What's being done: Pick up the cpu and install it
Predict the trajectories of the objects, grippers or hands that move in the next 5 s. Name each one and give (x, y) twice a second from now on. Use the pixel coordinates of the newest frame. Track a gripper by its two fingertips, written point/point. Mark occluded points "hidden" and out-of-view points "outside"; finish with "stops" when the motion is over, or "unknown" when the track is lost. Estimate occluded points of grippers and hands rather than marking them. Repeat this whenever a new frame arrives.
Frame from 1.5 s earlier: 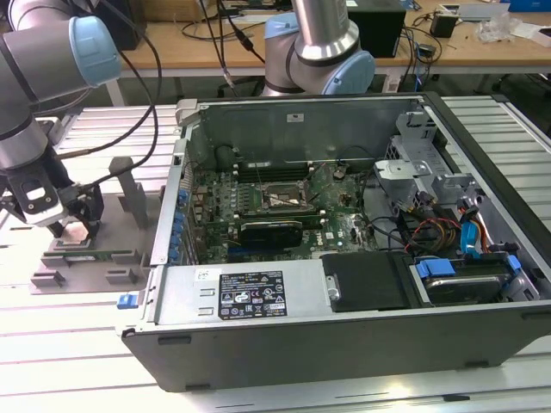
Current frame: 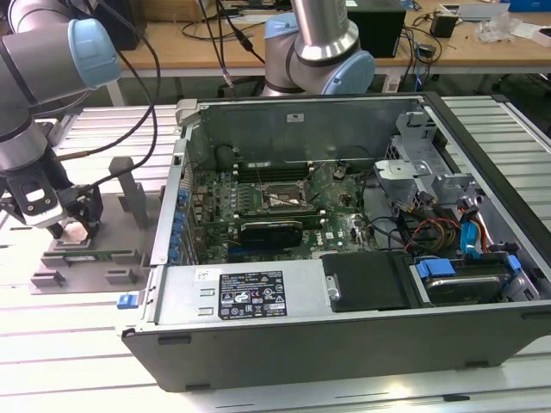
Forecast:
silver CPU chip: (75, 232) (74, 231) (73, 229) (72, 228) (71, 227) (70, 225) (70, 225) (69, 225) (68, 224) (66, 220) (65, 217)
gripper: (91, 231)/(58, 232) (90, 231)/(60, 232) (87, 228)/(60, 230) (87, 228)/(59, 229) (86, 226)/(58, 227) (86, 224)/(58, 225) (86, 224)/(58, 225) (85, 225)/(57, 226) (85, 224)/(57, 226) (84, 222)/(55, 225) (82, 218)/(52, 220)

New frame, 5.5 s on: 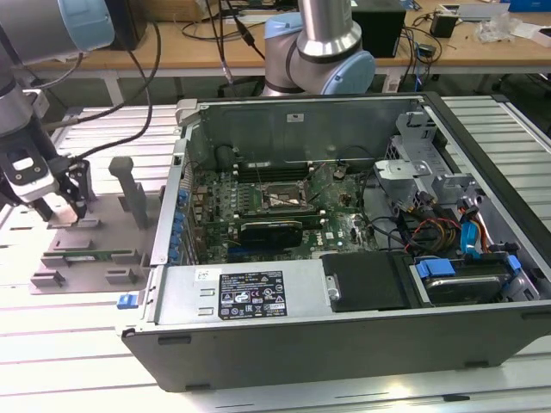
silver CPU chip: (62, 213) (58, 205) (53, 195) (48, 185) (43, 174) (38, 164) (33, 152) (28, 141) (23, 130) (23, 125) (23, 121)
gripper: (79, 213)/(49, 216) (75, 204)/(44, 206) (71, 195)/(39, 198) (67, 186)/(35, 189) (62, 175)/(29, 177) (59, 164)/(24, 166) (54, 151)/(19, 153) (50, 138)/(14, 140) (46, 127)/(9, 129) (41, 115)/(3, 117) (40, 112)/(2, 114)

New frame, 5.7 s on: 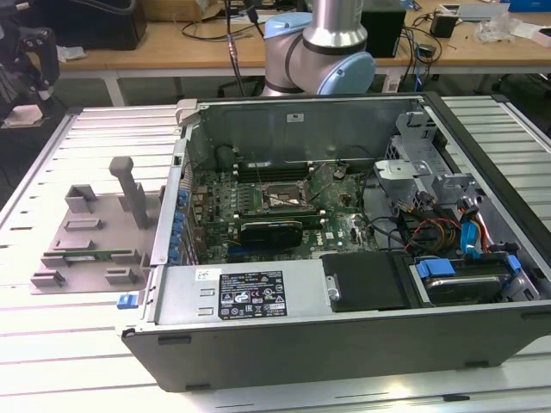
silver CPU chip: (23, 116) (33, 116) (43, 115) (53, 115) (63, 115) (75, 114) (87, 114) (97, 114) (108, 114) (123, 113) (137, 113)
gripper: (45, 112)/(7, 113) (52, 111)/(14, 113) (64, 111)/(27, 113) (75, 111)/(37, 113) (83, 111)/(46, 113) (95, 111)/(58, 113) (107, 111)/(70, 113) (117, 111)/(80, 113) (128, 111)/(92, 113) (140, 111)/(104, 113) (157, 111)/(121, 113)

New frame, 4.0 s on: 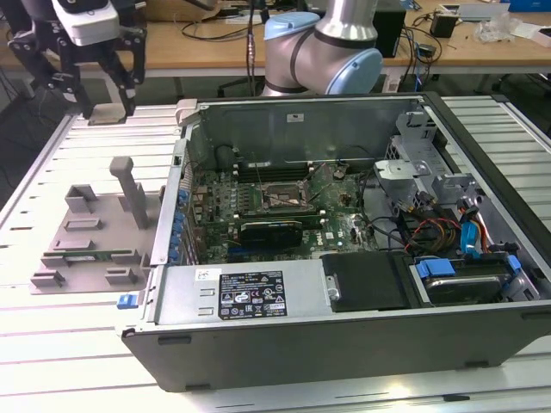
silver CPU chip: (108, 114) (123, 113) (137, 113) (152, 113) (167, 112) (182, 112) (196, 112) (208, 111) (222, 111) (235, 111) (242, 116)
gripper: (128, 111)/(92, 113) (140, 111)/(104, 113) (157, 111)/(121, 113) (170, 111)/(134, 113) (184, 111)/(149, 113) (196, 111)/(160, 113) (214, 111)/(179, 113) (228, 111)/(193, 113) (242, 111)/(207, 113) (257, 111)/(222, 113) (265, 116)/(232, 118)

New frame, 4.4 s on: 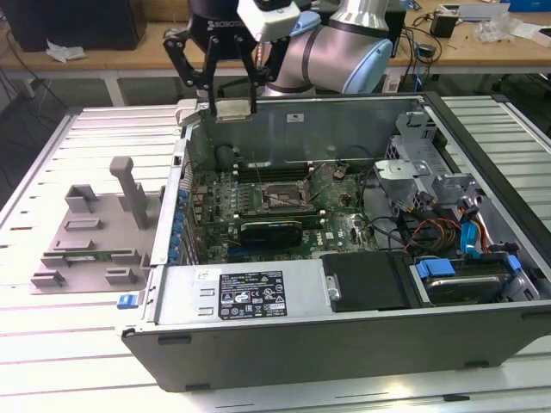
silver CPU chip: (233, 110) (241, 115) (249, 119) (256, 124) (265, 128) (274, 130) (286, 136) (298, 142) (307, 146) stops
gripper: (254, 111)/(220, 113) (264, 114)/(230, 116) (270, 121)/(237, 123) (275, 126)/(242, 128) (281, 130)/(249, 132) (290, 131)/(259, 133) (298, 136)/(268, 138) (310, 143)/(281, 145) (320, 148)/(291, 150) stops

